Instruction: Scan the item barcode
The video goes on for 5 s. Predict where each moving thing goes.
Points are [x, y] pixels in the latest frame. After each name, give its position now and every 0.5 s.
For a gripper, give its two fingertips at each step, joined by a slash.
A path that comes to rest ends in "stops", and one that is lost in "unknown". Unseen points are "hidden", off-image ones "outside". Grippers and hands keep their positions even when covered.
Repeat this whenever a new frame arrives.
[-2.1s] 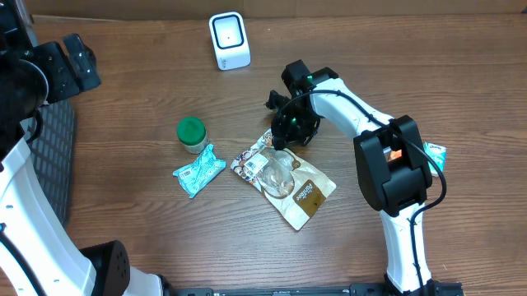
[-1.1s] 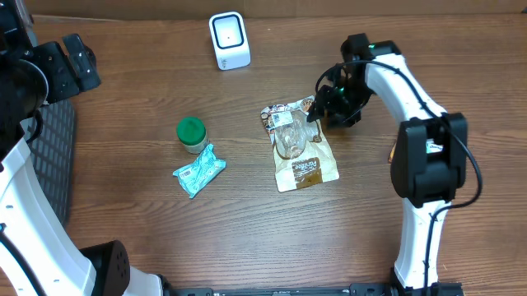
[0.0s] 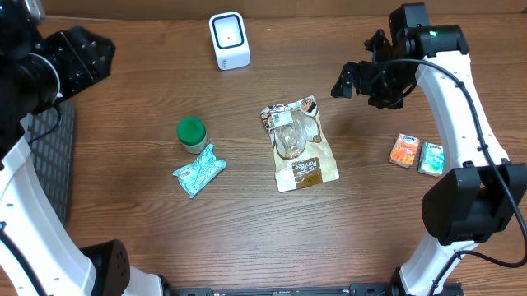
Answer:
cream and brown snack pouch: [300, 145] [300, 145] [300, 145] [300, 145] [300, 145] [302, 145] [305, 146] [308, 147] [311, 145] [315, 141] [315, 141]
robot's left gripper: [79, 67]/[105, 51] [178, 67]/[178, 67] [261, 102]/[261, 102] [279, 134]/[279, 134] [280, 149]/[280, 149] [274, 162]/[274, 162] [279, 149]/[280, 148] [289, 131]/[289, 131] [288, 139]/[288, 139] stops
robot's right gripper: [334, 96]/[367, 103] [333, 92]/[368, 99] [333, 92]/[368, 99] [334, 97]/[363, 103] [334, 97]/[362, 103] [332, 108]/[360, 114] [328, 120]/[355, 126] [328, 118]/[354, 124] [328, 118]/[354, 125] [326, 123]/[351, 127] [324, 130]/[341, 132]

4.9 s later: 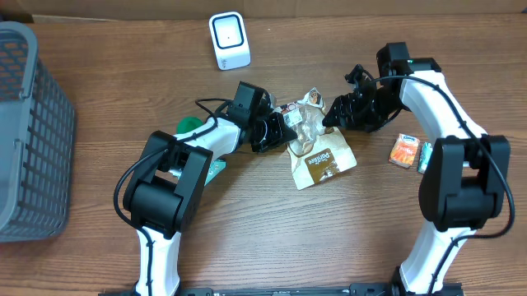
cream and brown snack pouch: [315, 141] [315, 141] [314, 141] [312, 139] [308, 138] [304, 132] [295, 98] [288, 70] [282, 45] [274, 23] [263, 22]
robot's left gripper: [290, 138]/[290, 138] [290, 138]/[290, 138] [290, 138]/[290, 138] [290, 137]/[290, 137] [259, 108]/[259, 108] [182, 87]/[187, 84] [123, 106]/[159, 82] [107, 111]/[147, 89] stops
robot's right gripper: [325, 126]/[344, 128] [322, 135]/[334, 135] [314, 138]/[322, 139] [315, 136]/[315, 136] [311, 134]/[311, 134] [307, 130]/[307, 130] [305, 96]/[305, 96] [305, 90]/[305, 90] [290, 56]/[290, 56] [274, 7]/[274, 7] [251, 28]/[251, 28]

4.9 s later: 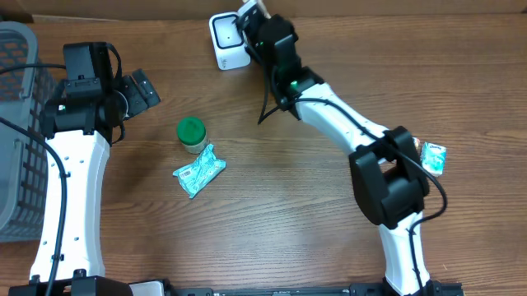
cream and brown snack pouch: [265, 18] [255, 33] [247, 46] [248, 46] [279, 35] [371, 85] [427, 138] [448, 154] [454, 156] stops
robot's right gripper: [260, 22]/[260, 22] [250, 40]/[250, 40] [245, 50]/[245, 50] [248, 44]/[248, 44] [274, 20]/[274, 20] [400, 76]/[400, 76] [437, 108]/[443, 108] [393, 103]/[437, 110] [314, 97]/[345, 104] [230, 136]/[251, 133] [212, 167]/[224, 164]

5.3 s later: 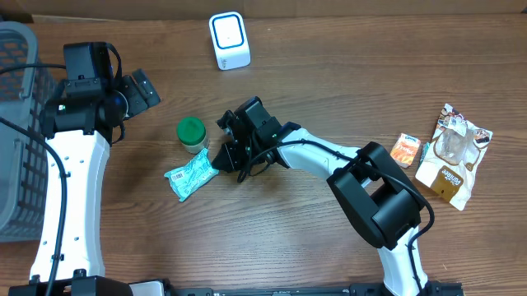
teal wipes packet: [191, 175] [191, 175] [189, 175] [199, 172] [228, 158] [256, 145] [262, 142] [261, 142] [266, 139] stops
robot's right gripper: [217, 167]/[218, 167] [217, 155]/[234, 149] [198, 176]/[211, 167] [219, 167]/[219, 167] [277, 131]/[277, 131] [279, 127]/[289, 127] [260, 134]/[260, 134] [255, 145]/[259, 144] [237, 150]/[263, 140] [269, 111]/[298, 103] [274, 132]/[292, 126]

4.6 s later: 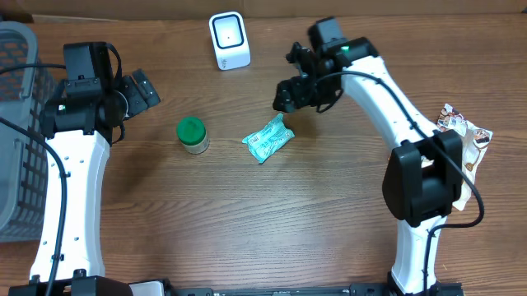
teal wipes packet: [268, 139] [266, 140] [263, 140] [268, 119] [280, 83] [276, 78] [269, 82] [261, 86] [246, 25] [235, 5] [238, 7]
robot's right gripper: [277, 109]/[304, 102] [273, 136]/[290, 131] [278, 133]/[278, 133] [279, 122]/[279, 122] [301, 76]/[301, 76] [306, 75]/[306, 75] [291, 83]/[291, 83] [282, 86]/[282, 86] [264, 22]/[264, 22] [245, 1]/[245, 1] [246, 11]/[246, 11]

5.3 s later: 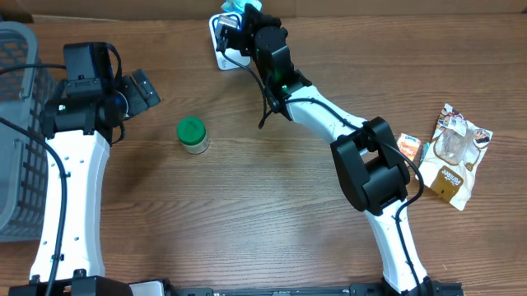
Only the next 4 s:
teal wipes packet: [241, 6] [242, 4] [279, 29] [360, 94] [409, 129] stops
robot's left gripper: [105, 111]/[146, 90] [105, 112]/[146, 90] [106, 112]/[146, 90] [106, 112]/[146, 90] [106, 112]/[146, 90] [106, 112]/[146, 90] [106, 111]/[146, 90] [141, 114]/[178, 96] [175, 128]/[198, 121]
robot's right gripper: [248, 10]/[248, 10] [245, 21]/[245, 20] [278, 22]/[279, 21] [395, 103]/[395, 103] [415, 128]/[439, 146] [383, 100]/[411, 117] [320, 95]/[355, 104] stops

